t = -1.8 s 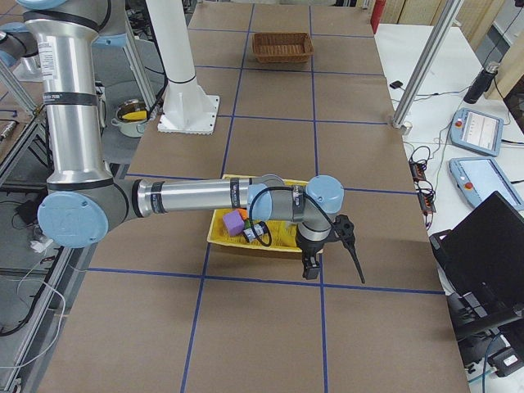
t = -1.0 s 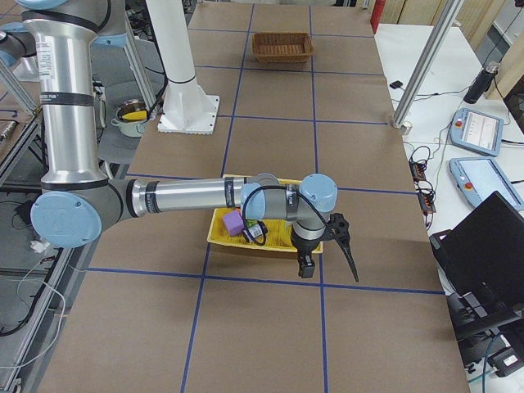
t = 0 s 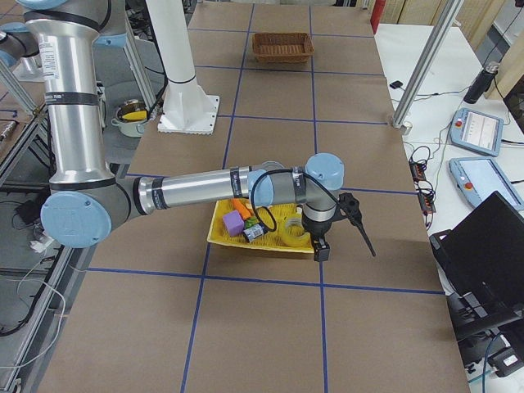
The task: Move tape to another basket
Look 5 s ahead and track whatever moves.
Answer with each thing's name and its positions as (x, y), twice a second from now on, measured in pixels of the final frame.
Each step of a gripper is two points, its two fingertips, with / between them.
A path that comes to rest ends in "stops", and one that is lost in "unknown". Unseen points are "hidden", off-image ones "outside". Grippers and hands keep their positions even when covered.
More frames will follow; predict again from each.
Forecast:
yellow tape roll: (296, 232) (296, 232) (296, 232) (296, 232) (296, 232) (295, 232) (295, 232) (295, 233) (294, 231) (294, 228) (295, 217)
robot's right gripper: (306, 235)/(315, 261) (311, 211)/(325, 234) (303, 216)/(316, 239) (299, 214)/(312, 235) (297, 219)/(308, 235) (296, 224)/(307, 240) (296, 228)/(307, 243) (296, 234)/(304, 246) (295, 235)/(303, 247) (297, 238)/(301, 243) (299, 222)/(302, 226)

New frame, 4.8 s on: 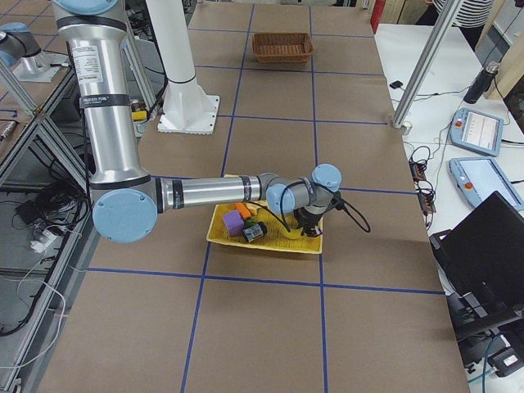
yellow tape roll: (293, 227) (297, 198) (301, 169) (300, 134) (298, 99) (292, 75) (283, 55) (274, 44) (267, 40) (262, 39) (262, 41)
robot's left gripper: (293, 4)/(293, 10) (295, 3)/(294, 9) (301, 2)/(299, 8) (308, 8)/(307, 13) (313, 20)/(315, 19) (310, 27)/(317, 20) (301, 27)/(309, 13) (289, 30)/(295, 11) (277, 32)/(283, 12) (269, 36)/(275, 15) (261, 41)/(268, 21)
robot's right gripper: (299, 231)/(302, 236) (300, 202)/(303, 206) (307, 163)/(310, 168) (305, 129)/(306, 134) (299, 110)/(299, 115) (292, 87)/(292, 92) (284, 66)/(284, 72) (273, 56)/(274, 61) (264, 52)/(265, 57) stops

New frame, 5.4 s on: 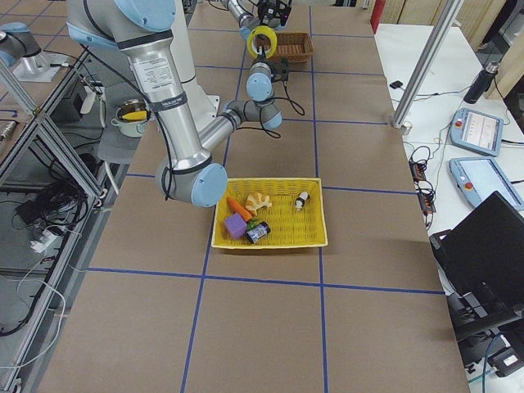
yellow tape roll: (262, 42) (261, 42) (261, 42) (260, 42) (260, 42) (258, 41) (271, 38) (285, 35) (299, 31) (299, 29) (295, 28)
robot's left gripper: (257, 40)/(264, 21) (256, 41)/(263, 22) (256, 41)/(262, 24) (257, 42)/(262, 26) (257, 41)/(261, 27) (257, 38)/(258, 33) (257, 37)/(258, 33) (275, 38)/(276, 34) (297, 35)/(298, 32) (298, 34)/(298, 34) (291, 35)/(291, 36)
robot's right gripper: (262, 53)/(262, 58) (260, 52)/(261, 58) (260, 52)/(260, 58) (260, 52)/(260, 57) (260, 52)/(260, 57) (259, 47)/(260, 61) (263, 45)/(264, 67) (287, 61)/(290, 85) (317, 86)/(323, 109) (332, 126)/(341, 147) (330, 151)/(340, 171)

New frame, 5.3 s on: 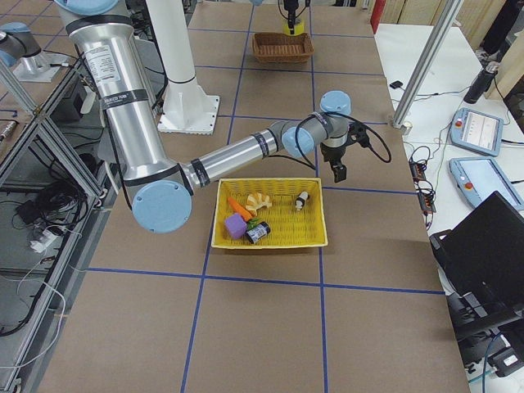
yellow tape roll: (293, 27) (290, 34) (287, 40) (286, 43) (285, 45) stops
robot's left gripper: (287, 37)/(287, 39) (282, 48)/(282, 50) (280, 52)/(280, 54) (283, 44)/(281, 53) (290, 28)/(289, 36) (294, 6)/(292, 14) outside/(289, 3) outside/(287, 4) stops
robot's right gripper: (327, 161)/(337, 180) (321, 165)/(331, 184) (317, 167)/(326, 186) (321, 182)/(330, 203) (314, 219)/(323, 244) (298, 243)/(305, 270) (294, 249)/(301, 276) (294, 250)/(301, 278) (298, 244)/(303, 272) stops

